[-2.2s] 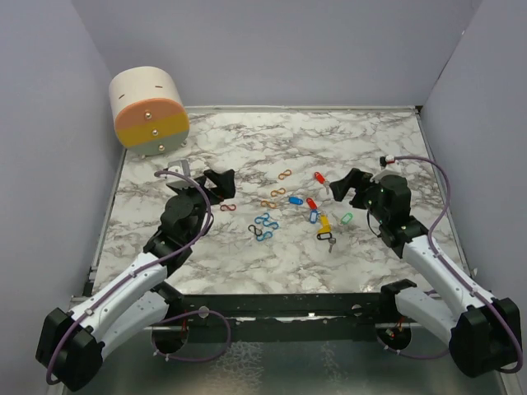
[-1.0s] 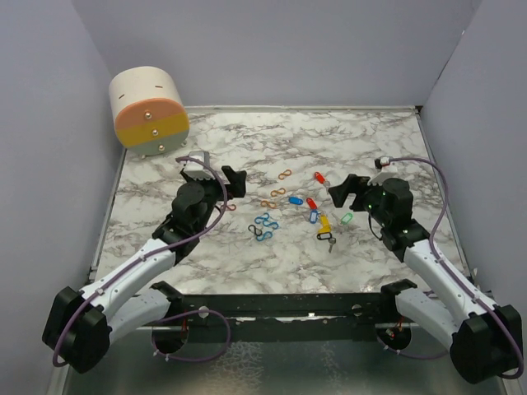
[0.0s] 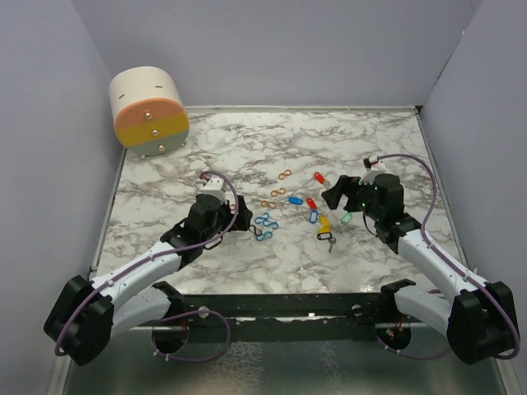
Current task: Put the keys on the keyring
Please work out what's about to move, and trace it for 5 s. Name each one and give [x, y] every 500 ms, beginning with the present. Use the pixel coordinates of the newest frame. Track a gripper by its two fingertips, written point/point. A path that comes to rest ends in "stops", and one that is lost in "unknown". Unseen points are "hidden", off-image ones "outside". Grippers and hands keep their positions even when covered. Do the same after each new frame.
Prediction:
black S-shaped carabiner: [254, 230] hidden hidden hidden hidden hidden hidden hidden hidden [244, 221] [244, 221]
blue S-shaped carabiner: [262, 218] [262, 218] [262, 218] hidden hidden hidden hidden hidden hidden [252, 208] [252, 208]
blue S-shaped carabiner: [264, 236] [264, 236] [264, 236] hidden hidden hidden hidden [251, 218] stops
orange S-shaped carabiner: [268, 204] [268, 204] [268, 204] [268, 204] [268, 204] hidden hidden hidden hidden [273, 189] [273, 189]
robot's left gripper: [227, 211]/[252, 213] [238, 228]/[263, 231] [255, 242]/[279, 248] [269, 235]/[294, 241] [266, 222]/[291, 225] [261, 209]/[286, 212] [271, 202]/[295, 204] [271, 192]/[294, 194] [262, 185]/[285, 185] [237, 189]/[262, 189] [218, 196]/[244, 196]

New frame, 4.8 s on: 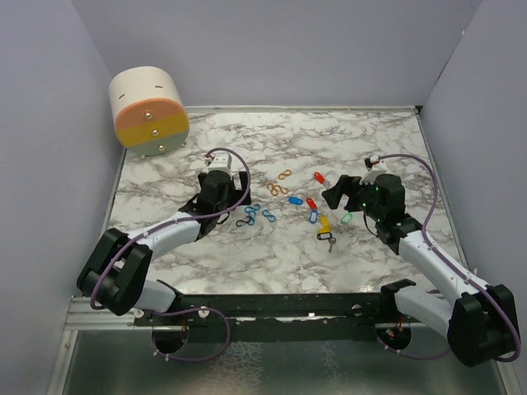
key with yellow tag: [324, 220] [324, 220] [324, 220] [324, 220] [324, 220] [324, 220] [324, 220] [324, 211] [327, 207] stops
robot's left gripper: [222, 189]/[248, 189] [218, 202]/[244, 200] [231, 215]/[256, 217] [230, 217]/[256, 218] [229, 217]/[255, 218] [228, 217]/[254, 218] [228, 218]/[254, 219] [227, 218]/[253, 220] [231, 216]/[257, 217] [237, 208]/[263, 209] [233, 202]/[258, 202]
robot's right gripper: [323, 193]/[345, 192] [323, 193]/[345, 192] [322, 197]/[342, 197] [324, 205]/[333, 206] [322, 211]/[329, 212] [322, 214]/[327, 214] [323, 214]/[324, 214] [328, 203]/[329, 203] [332, 200]/[332, 200] stops

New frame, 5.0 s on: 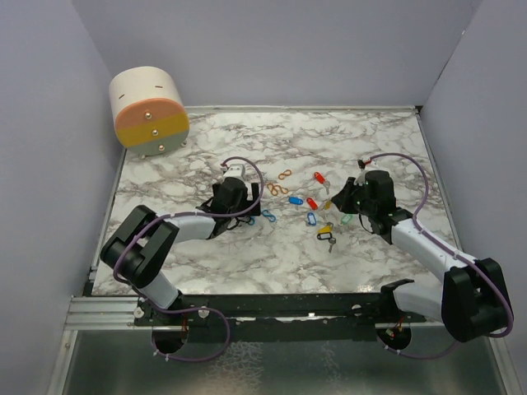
red S-shaped carabiner: hidden hidden hidden hidden hidden hidden hidden [159, 210] [125, 213] [125, 213] hidden
key with yellow tag: [328, 206] [328, 205] [326, 204] [320, 205] [318, 207] [317, 207] [316, 208] [311, 211] [307, 214] [307, 213] [302, 209]
robot's left gripper: [233, 202]/[259, 203] [229, 193]/[254, 193] [219, 187]/[244, 185] [208, 206]/[228, 204] [208, 209]/[226, 208] [215, 207]/[229, 206] [220, 207]/[225, 207] [225, 201]/[225, 201] [210, 200]/[231, 199] [168, 203]/[194, 190] [128, 209]/[148, 188]
robot's right gripper: [332, 199]/[333, 199] [332, 199]/[333, 199] [329, 198]/[329, 198] [323, 199]/[324, 198] [321, 200]/[322, 200] [320, 200]/[321, 200] [321, 200]/[321, 200] [311, 206]/[312, 206] [310, 207]/[311, 207] [310, 205]/[311, 205] [305, 200]/[306, 199]

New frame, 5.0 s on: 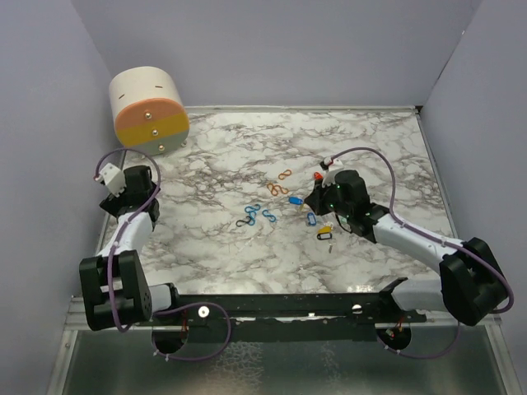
robot's left gripper: [124, 211]/[143, 189] [116, 226]/[132, 203] [118, 223]/[135, 201] [120, 215]/[137, 193] [128, 208]/[146, 188] [132, 202]/[152, 184] [150, 199]/[172, 184] [146, 201]/[169, 186] [139, 201]/[160, 184] [138, 208]/[156, 189] [138, 216]/[155, 198]

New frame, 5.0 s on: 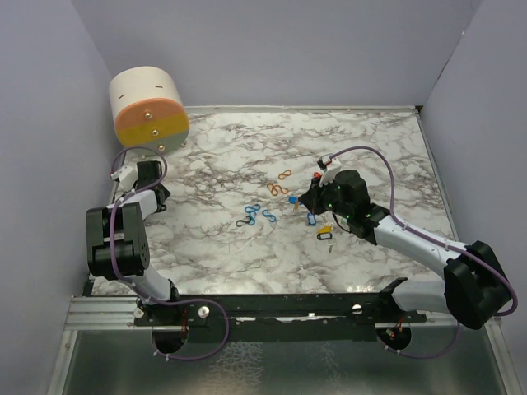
key with yellow tag: [296, 206] [296, 206] [296, 206] [296, 206] [296, 206] [296, 206] [296, 206] [290, 211] [283, 218] stops
robot's left gripper: [139, 216]/[156, 198] [136, 213]/[152, 197] [139, 209]/[149, 200] [142, 206]/[146, 202] [143, 205]/[145, 202] [150, 198]/[153, 197] [184, 186]/[187, 184] [238, 192]/[241, 192] [260, 200]/[263, 200] [272, 206]/[274, 207] [277, 209]/[279, 211]
robot's right gripper: [299, 198]/[299, 198] [298, 199]/[299, 199] [298, 199]/[299, 199] [298, 199]/[299, 199] [298, 199]/[299, 199] [298, 199]/[299, 199] [298, 199]/[299, 199] [294, 200]/[295, 199] [285, 211]/[285, 210] stops

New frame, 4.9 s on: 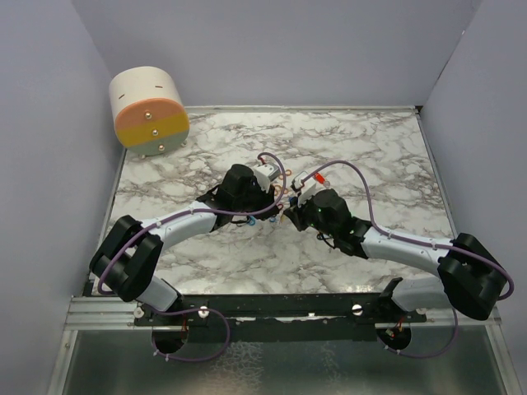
key with yellow tag: [282, 218] [284, 218] [285, 218] [284, 218] [282, 219] [282, 219] [283, 220] [284, 221] [288, 219] [292, 217] [292, 214]
robot's left gripper: [277, 209]/[279, 211] [278, 210]/[280, 212] [278, 211]/[280, 213] [279, 210]/[281, 212] [279, 211]/[281, 213] [279, 212]/[281, 214] [280, 213]/[281, 214] [281, 213]/[283, 214] [276, 208]/[278, 210] [263, 216]/[266, 217] [259, 229]/[261, 230]

